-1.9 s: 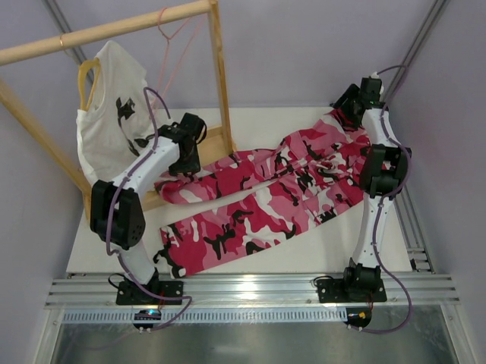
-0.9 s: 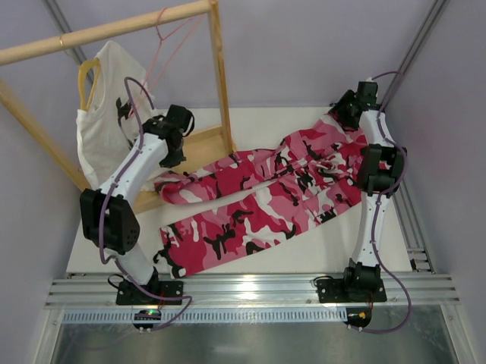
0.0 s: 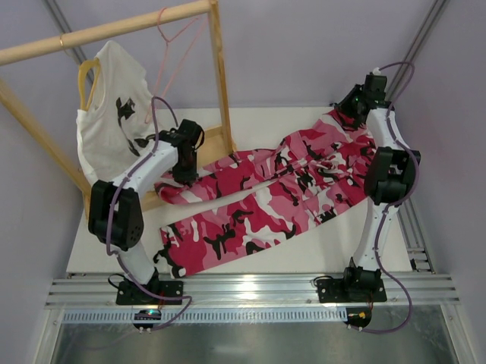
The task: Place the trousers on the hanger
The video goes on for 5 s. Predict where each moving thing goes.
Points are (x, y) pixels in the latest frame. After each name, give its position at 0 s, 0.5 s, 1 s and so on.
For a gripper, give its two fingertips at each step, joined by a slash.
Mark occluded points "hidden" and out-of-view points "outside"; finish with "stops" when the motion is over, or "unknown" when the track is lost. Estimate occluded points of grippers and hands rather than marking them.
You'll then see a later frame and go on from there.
pink wire hanger: (172, 62) (152, 73) (121, 79) (116, 77) (163, 78) (158, 66) (168, 77) (170, 82) (175, 80) (172, 78) (168, 79)
robot's left gripper: (186, 184)/(190, 184) (176, 175)/(176, 175) (155, 172)/(155, 172) (145, 177)/(145, 177) (145, 172)/(145, 172) (145, 178)/(145, 178) (144, 191)/(144, 191) (145, 196)/(145, 196) (146, 199)/(146, 199) (148, 200)/(148, 200) (151, 199)/(151, 199)
robot's right gripper: (335, 109)/(337, 111) (329, 110)/(339, 117) (328, 109)/(341, 119) (325, 113)/(338, 122) (323, 117)/(332, 124) (333, 123)/(333, 123) (348, 164)/(348, 164) (352, 164)/(361, 173) (358, 92)/(374, 102) (351, 123)/(367, 130) (344, 127)/(363, 132)

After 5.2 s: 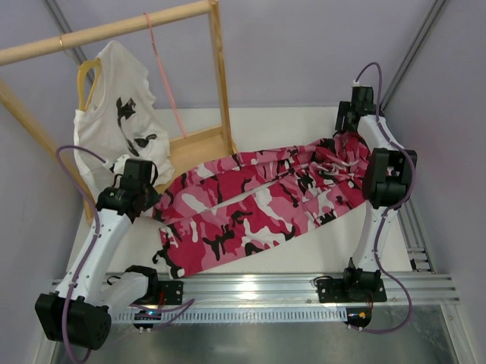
pink camouflage trousers: (274, 197) (274, 197) (274, 197) (276, 195) (287, 184) (287, 189) (286, 193) (283, 195) (275, 198) stops
pink wire hanger: (166, 80) (166, 74) (161, 69) (165, 72) (159, 70) (159, 70) (158, 71) (159, 71) stops
robot's left gripper: (151, 199)/(151, 199) (152, 198)/(152, 198) (152, 198)/(152, 198) (147, 193)/(147, 193) (121, 168)/(121, 168) (122, 184)/(122, 184) (159, 221)/(159, 221) (155, 228)/(155, 228) (145, 235)/(151, 228) (168, 200)/(179, 190) (205, 201)/(217, 195)
robot's right gripper: (342, 129)/(361, 131) (349, 129)/(365, 127) (343, 137)/(356, 134) (359, 121)/(359, 120) (404, 96)/(405, 96) (391, 99)/(391, 99) (390, 116)/(390, 116) (394, 125)/(394, 126) (393, 124)/(398, 133) (391, 135)/(398, 150) (321, 171)/(332, 181)

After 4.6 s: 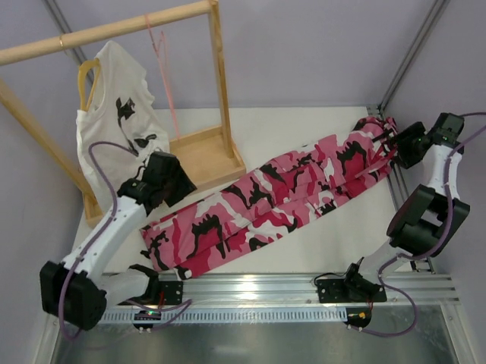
pink camouflage trousers: (273, 199) (273, 199) (273, 199) (273, 199) (273, 199) (273, 199) (273, 199) (273, 199) (274, 199) (281, 198) (286, 196)
robot's left gripper: (183, 196)/(195, 188) (209, 208)/(221, 202) (215, 200)/(226, 195) (196, 201)/(209, 194) (190, 204)/(202, 198) (191, 206)/(203, 200) (192, 198)/(204, 192) (188, 198)/(201, 192) (186, 198)/(199, 192) (180, 198)/(194, 192) (173, 204)/(187, 199)
robot's right gripper: (382, 143)/(390, 157) (311, 181)/(322, 190) (289, 201)/(299, 208) (264, 208)/(271, 214) (255, 207)/(261, 212) (270, 199)/(277, 203) (251, 203)/(257, 206) (248, 214)/(254, 217) (254, 217)/(254, 217) (277, 220)/(277, 220) (271, 216)/(280, 217)

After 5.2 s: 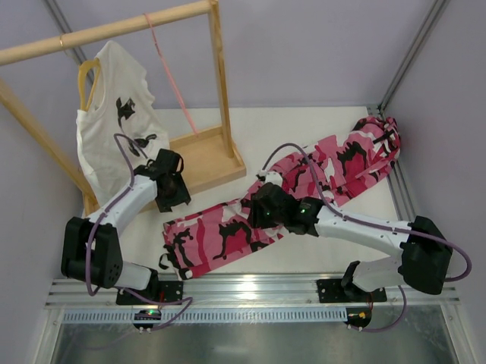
robot's left gripper: (172, 210)/(186, 204) (169, 216)/(182, 209) (167, 218)/(180, 211) (165, 218)/(179, 211) (165, 216)/(179, 210) (166, 216)/(179, 209) (167, 215)/(181, 208) (172, 213)/(186, 206) (189, 218)/(203, 213) (194, 237)/(208, 231) (194, 237)/(207, 231)
robot's right gripper: (249, 220)/(258, 219) (192, 254)/(198, 247) (182, 265)/(186, 258) (185, 262)/(186, 259) (178, 264)/(184, 256) (185, 259)/(185, 259) (186, 266)/(186, 266) (196, 266)/(206, 258) (265, 204)/(274, 206) (321, 187)/(326, 192) (322, 188)/(325, 191)

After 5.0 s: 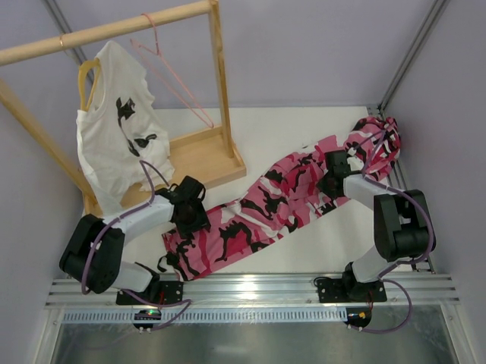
robot's left gripper: (194, 237)/(207, 231) (194, 238)/(207, 232) (193, 239)/(207, 232) (191, 236)/(206, 229) (206, 248)/(221, 244) (207, 248)/(220, 244) (206, 248)/(220, 243) (206, 248)/(220, 243) (206, 249)/(219, 244) (210, 249)/(223, 243) (199, 247)/(214, 242)
robot's right gripper: (322, 188)/(325, 191) (331, 186)/(331, 186) (363, 193)/(363, 193) (359, 191)/(362, 194) (347, 192)/(354, 198) (355, 193)/(355, 193) (350, 183)/(360, 190) (357, 176)/(370, 187) (360, 178)/(360, 179) (380, 185)/(380, 186) (377, 184)/(383, 192)

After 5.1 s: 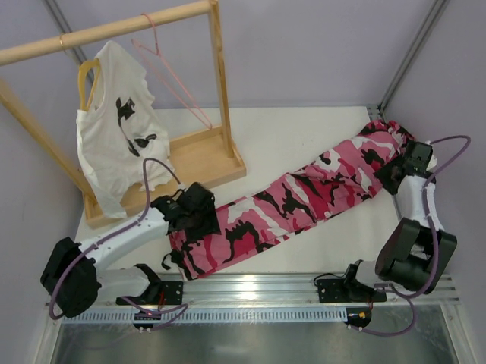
pink camouflage trousers: (291, 204) (288, 201) (281, 196) (276, 195) (270, 194) (267, 194) (266, 194) (264, 195) (260, 198) (256, 200) (256, 200)
robot's left gripper: (204, 238)/(219, 233) (206, 240)/(221, 236) (172, 230)/(186, 224) (216, 209)/(231, 205) (203, 222)/(218, 217) (178, 218)/(194, 213) (205, 223)/(221, 220) (196, 225)/(212, 220) (179, 227)/(194, 220) (174, 217)/(189, 210) (186, 228)/(201, 222)
robot's right gripper: (375, 177)/(382, 185) (325, 184)/(334, 189) (326, 180)/(335, 185) (332, 168)/(341, 175) (332, 168)/(341, 174) (338, 173)/(347, 179) (340, 178)/(348, 184) (384, 168)/(391, 178) (384, 178)/(391, 188) (394, 175)/(403, 188) (390, 166)/(400, 178)

